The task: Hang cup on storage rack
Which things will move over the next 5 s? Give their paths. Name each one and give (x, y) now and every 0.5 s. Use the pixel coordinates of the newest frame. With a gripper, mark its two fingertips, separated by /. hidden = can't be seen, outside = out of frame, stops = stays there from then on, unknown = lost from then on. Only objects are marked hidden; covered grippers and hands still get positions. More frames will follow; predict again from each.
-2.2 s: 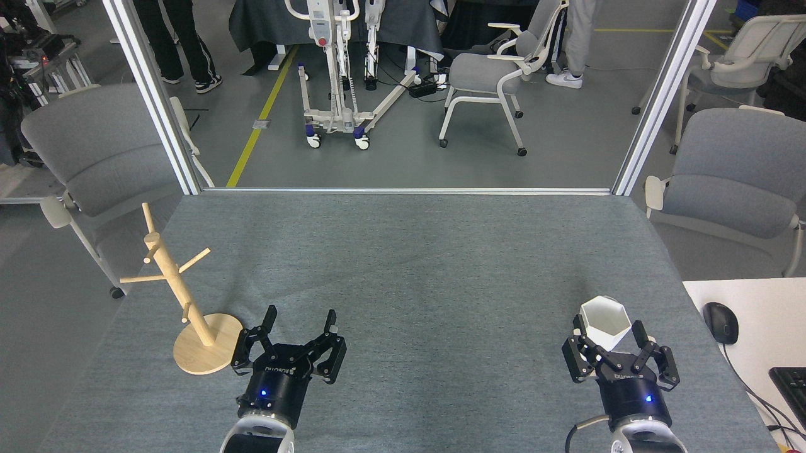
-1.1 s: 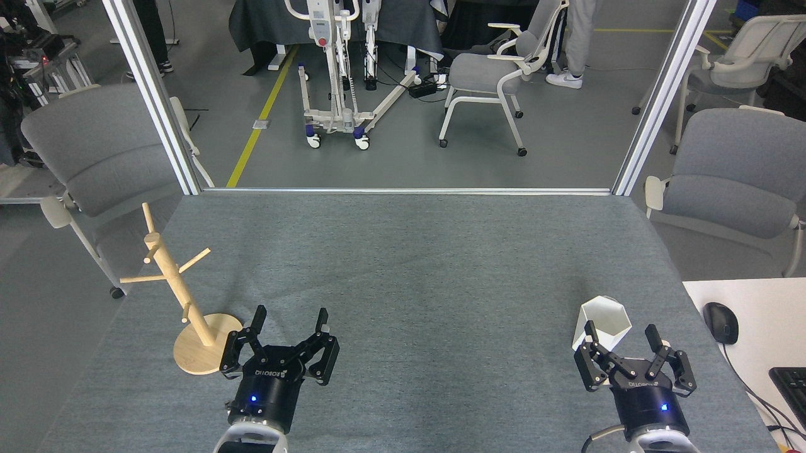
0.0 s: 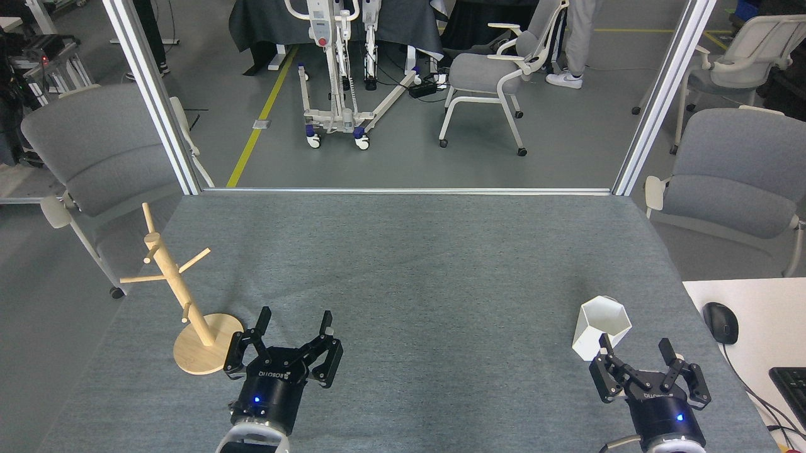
robot's right gripper: (658, 339)/(602, 338) (666, 344)/(613, 341) (643, 341)/(593, 340) (640, 335)/(590, 333) (638, 329)/(589, 327) (630, 330)/(582, 328) (623, 334)/(575, 329) (621, 323)/(573, 317) (621, 317)/(575, 311) (620, 314)/(574, 308) (613, 315)/(572, 310)

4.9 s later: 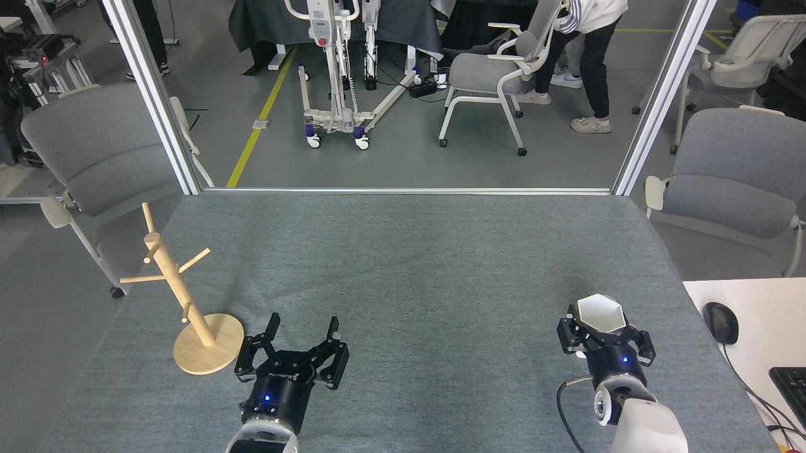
white hexagonal cup: (598, 325) (596, 320) (585, 254) (507, 273) (472, 300) (466, 300) (459, 305) (451, 313) (444, 322) (443, 331) (438, 332)
robot's left gripper: (271, 312)/(325, 313) (270, 311)/(325, 312) (291, 313)/(345, 326) (413, 312)/(457, 352) (458, 312)/(496, 357) (444, 307)/(480, 348) (431, 301)/(468, 339) (439, 306)/(476, 345) (455, 325)/(455, 325) stops
robot's right gripper: (615, 316)/(572, 311) (600, 307)/(583, 305) (586, 240)/(579, 239) (509, 267)/(502, 265) (471, 291)/(464, 290) (468, 291)/(461, 290) (465, 299)/(458, 298) (448, 308)/(442, 307) (439, 322)/(435, 322) (467, 340)/(411, 332) (459, 326)/(401, 321)

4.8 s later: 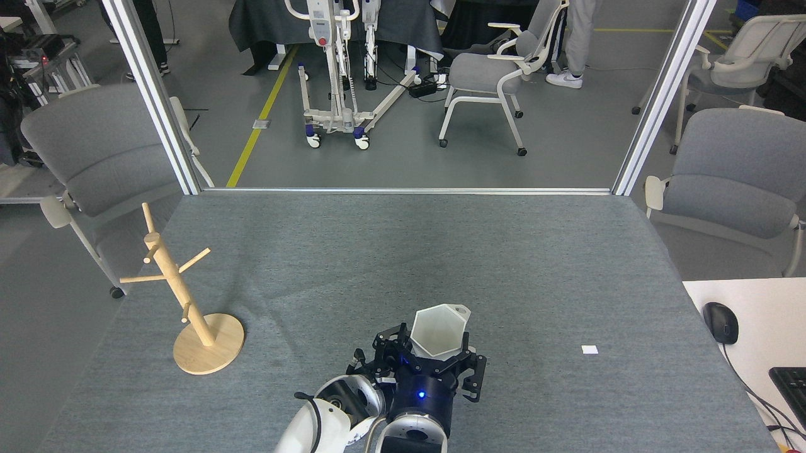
white hexagonal cup: (440, 332) (435, 331) (363, 353) (228, 380) (104, 362) (76, 313) (99, 304) (125, 305) (143, 307) (151, 312) (152, 311)
robot's left gripper: (450, 338)/(450, 338) (447, 331)/(447, 331) (384, 353)/(384, 353) (255, 376)/(255, 376) (113, 368)/(113, 368) (70, 307)/(70, 307) (90, 306)/(90, 306) (118, 308)/(118, 308) (101, 309)/(160, 322) (122, 350)/(177, 363) (231, 341)/(282, 352)
robot's right gripper: (458, 340)/(402, 335) (464, 300)/(405, 294) (541, 259)/(482, 249) (632, 328)/(577, 328) (626, 323)/(571, 322) (618, 312)/(563, 311) (619, 311)/(564, 311) (621, 315)/(567, 314) (621, 321)/(568, 319) (621, 312)/(567, 311) (616, 311)/(563, 310)

